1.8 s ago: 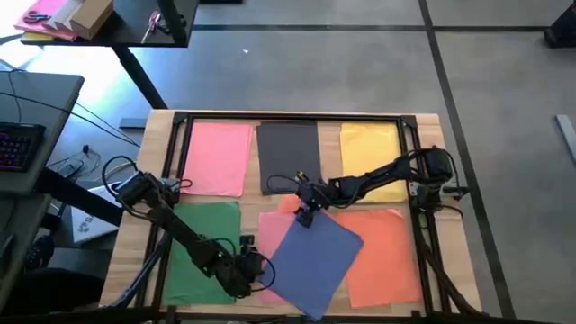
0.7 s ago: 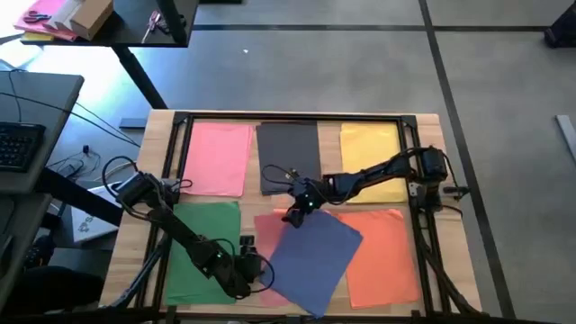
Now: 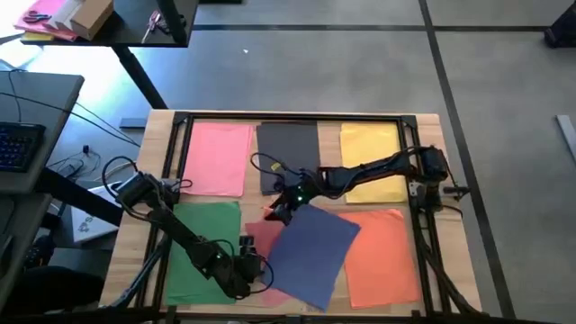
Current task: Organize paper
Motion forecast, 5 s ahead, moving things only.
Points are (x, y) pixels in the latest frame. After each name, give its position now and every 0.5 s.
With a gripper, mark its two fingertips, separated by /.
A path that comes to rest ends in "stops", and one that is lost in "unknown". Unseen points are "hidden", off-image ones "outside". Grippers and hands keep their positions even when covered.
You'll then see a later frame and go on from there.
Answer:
blue paper sheet: (311, 257) (312, 258) (311, 270) (311, 267) (312, 265) (312, 265) (310, 265) (307, 265) (306, 265) (306, 265) (303, 260)
orange paper sheet: (298, 246) (301, 249) (300, 256) (299, 252) (299, 249) (298, 250) (295, 252) (292, 254) (290, 255) (289, 255) (284, 246)
left gripper: (255, 278)/(255, 270) (255, 278)/(255, 270) (255, 278)/(255, 270) (255, 278)/(255, 270) (255, 278)/(255, 270) (255, 278)/(255, 270) (260, 266)/(261, 256) (268, 250)/(268, 239) (275, 236)/(275, 224) (283, 225)/(281, 213) (282, 219)/(280, 207)
right gripper: (267, 219)/(265, 216) (277, 226)/(275, 223) (283, 256)/(280, 253) (291, 234)/(289, 231) (300, 213)/(298, 210) (299, 215)/(297, 211) (295, 218)/(294, 215) (291, 222)/(290, 218) (288, 223)/(288, 220) (286, 222)/(286, 218) (286, 214)/(286, 210)

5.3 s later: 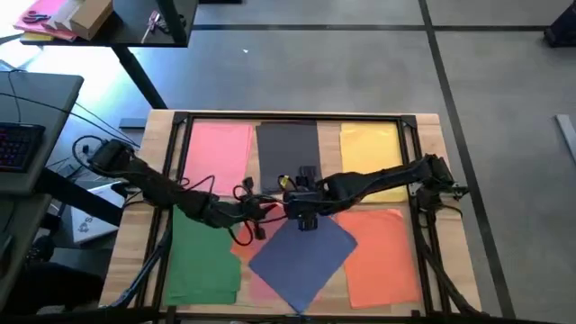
blue paper sheet: (302, 257) (304, 257) (304, 257) (304, 257) (305, 257) (306, 257) (305, 257) (302, 255) (293, 242) (281, 234) (275, 229)
orange paper sheet: (280, 238) (278, 221) (275, 213) (279, 210) (308, 227) (338, 244) (361, 253) (377, 257) (381, 264) (379, 257) (377, 253)
pink paper sheet: (285, 257) (286, 256) (286, 256) (287, 255) (289, 255) (291, 254) (291, 254) (287, 251) (269, 231) (240, 198) (222, 176)
left gripper: (278, 214)/(275, 204) (284, 210)/(281, 202) (278, 210)/(276, 205) (273, 211)/(271, 208) (270, 217)/(269, 213) (268, 223)/(266, 218) (266, 224)/(265, 219) (262, 219)/(262, 216) (246, 200)/(246, 196) (228, 165)/(228, 161) (217, 142)/(217, 138)
right gripper: (285, 208)/(285, 204) (284, 202)/(284, 199) (283, 200)/(283, 196) (288, 200)/(287, 197) (315, 213)/(314, 209) (342, 225)/(341, 221) (361, 226)/(360, 222) (373, 222)/(372, 219) (375, 229)/(373, 225) (368, 226)/(368, 222) (364, 229)/(364, 226)

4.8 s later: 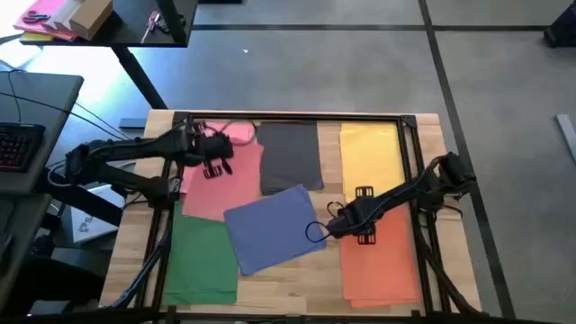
blue paper sheet: (275, 229) (275, 229) (275, 229) (275, 229) (275, 229) (277, 230) (281, 230) (283, 235) (286, 239) (285, 240) (286, 252)
pink paper sheet: (223, 178) (220, 171) (216, 165) stops
left gripper: (217, 144)/(217, 140) (218, 139)/(218, 135) (219, 134)/(219, 130) (220, 131)/(219, 125) (229, 159)/(227, 149) (239, 202)/(240, 192) (247, 243)/(248, 237) (248, 246)/(250, 241) (250, 250)/(251, 246) (250, 264)/(252, 260) (249, 270)/(251, 267)
right gripper: (364, 224)/(364, 221) (364, 237)/(364, 233) (363, 250)/(364, 246) (372, 255)/(373, 251) (340, 251)/(343, 243) (319, 246)/(322, 239) (319, 244)/(320, 240) (317, 251)/(319, 247) (316, 259)/(318, 255) (317, 248)/(319, 244) (312, 266)/(314, 261)

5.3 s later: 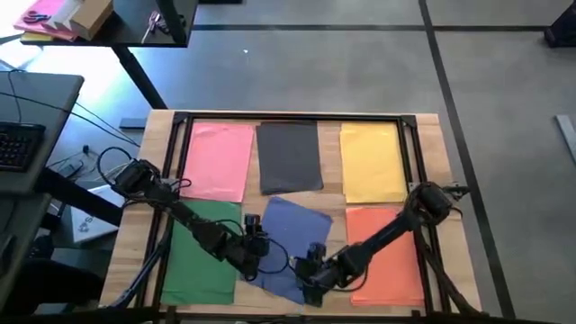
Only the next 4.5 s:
left gripper: (252, 269)/(254, 265) (259, 273)/(261, 269) (256, 273)/(258, 268) (266, 235)/(266, 222) (267, 165)/(265, 151) (247, 154)/(243, 143) (231, 168)/(230, 160) (228, 178)/(228, 174) (229, 178)/(228, 176) (225, 190)/(224, 188)
right gripper: (306, 284)/(308, 280) (318, 276)/(320, 273) (318, 277)/(320, 272) (305, 234)/(303, 222) (325, 186)/(328, 170) (349, 178)/(350, 170) (362, 179)/(362, 176) (357, 188)/(357, 185) (363, 185)/(363, 184) (363, 194)/(363, 193)

